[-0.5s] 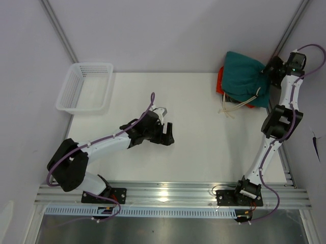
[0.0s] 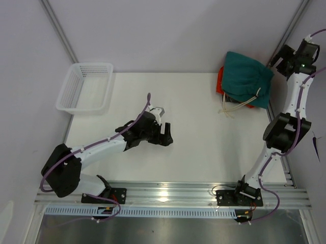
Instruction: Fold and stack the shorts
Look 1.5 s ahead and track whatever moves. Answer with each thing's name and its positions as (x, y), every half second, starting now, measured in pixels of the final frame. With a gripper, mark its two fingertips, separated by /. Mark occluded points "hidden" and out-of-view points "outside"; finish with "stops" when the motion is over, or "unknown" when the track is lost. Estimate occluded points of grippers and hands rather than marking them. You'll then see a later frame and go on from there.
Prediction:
robot's left gripper: (158, 137)/(172, 141) (149, 131)/(164, 135) (129, 140)/(144, 143) unknown
robot's right gripper: (270, 64)/(284, 73) (223, 93)/(239, 96) (204, 131)/(219, 129) unknown

